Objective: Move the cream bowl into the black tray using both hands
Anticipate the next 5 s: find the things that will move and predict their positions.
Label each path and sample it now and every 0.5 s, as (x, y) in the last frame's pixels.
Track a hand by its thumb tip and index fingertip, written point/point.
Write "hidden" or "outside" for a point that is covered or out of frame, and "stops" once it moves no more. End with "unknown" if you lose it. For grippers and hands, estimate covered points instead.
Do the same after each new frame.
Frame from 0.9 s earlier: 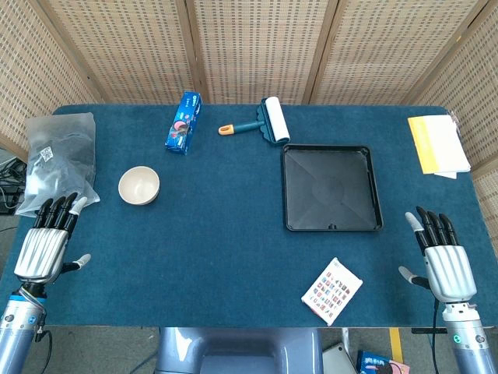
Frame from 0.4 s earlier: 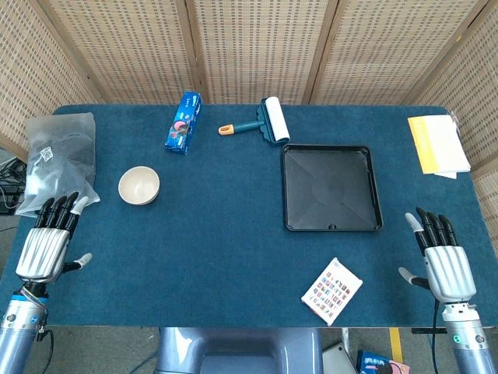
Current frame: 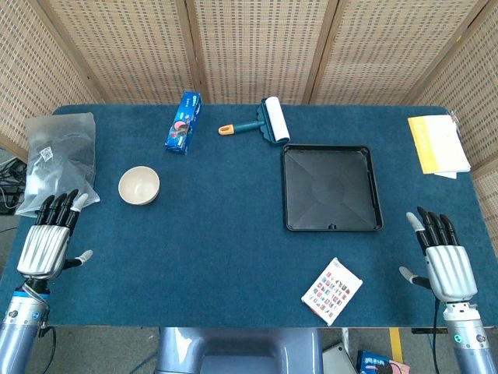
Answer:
cream bowl: (139, 185) (139, 185) (139, 185) (139, 185) (142, 182) (156, 173) (201, 173) (240, 187) (244, 197) stops
left robot hand: (91, 252)/(86, 195) (103, 231)/(106, 195) (121, 218)/(125, 191) (135, 210)/(138, 190) (141, 205)/(142, 190) (151, 196)/(153, 183) (191, 196)/(196, 182) (226, 207)/(235, 194) (231, 216)/(247, 190) (204, 206)/(221, 163) (123, 214)/(123, 159)
right robot hand: (402, 268)/(409, 213) (404, 266)/(413, 212) (407, 265)/(418, 210) (410, 263)/(422, 209) (412, 262)/(425, 208) (414, 261)/(428, 207) (417, 260)/(433, 206) (421, 259)/(438, 205) (422, 259)/(440, 205) (418, 259)/(435, 206) (399, 257)/(409, 205)

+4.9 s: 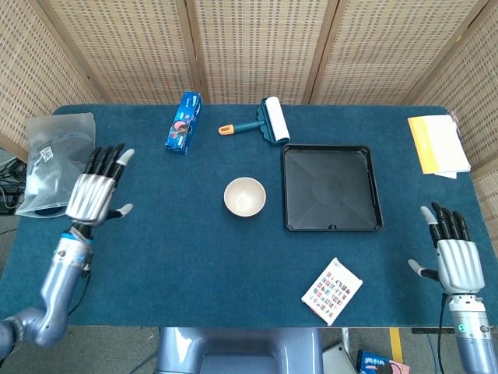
cream bowl: (244, 197) (244, 197) (244, 197) (244, 197) (244, 197) (244, 197) (245, 196) (254, 192) (286, 180) (324, 172) (329, 182)
left robot hand: (131, 206)/(132, 150) (92, 247)/(88, 192) (78, 255)/(71, 200) (77, 254)/(70, 199) (78, 254)/(72, 199) (79, 255)/(74, 199) (79, 255)/(74, 199) (80, 255)/(75, 200) (81, 256)/(78, 201) (83, 257)/(81, 202) (86, 259)/(84, 203)
right robot hand: (410, 261)/(423, 208) (357, 239)/(353, 191) (290, 230)/(278, 193) (259, 229)/(248, 201) (252, 227)/(244, 202) (247, 221)/(243, 201) (248, 218)/(245, 201) (251, 215)/(249, 198) (281, 203)/(280, 185) (319, 195)/(318, 176) (328, 204)/(328, 184)

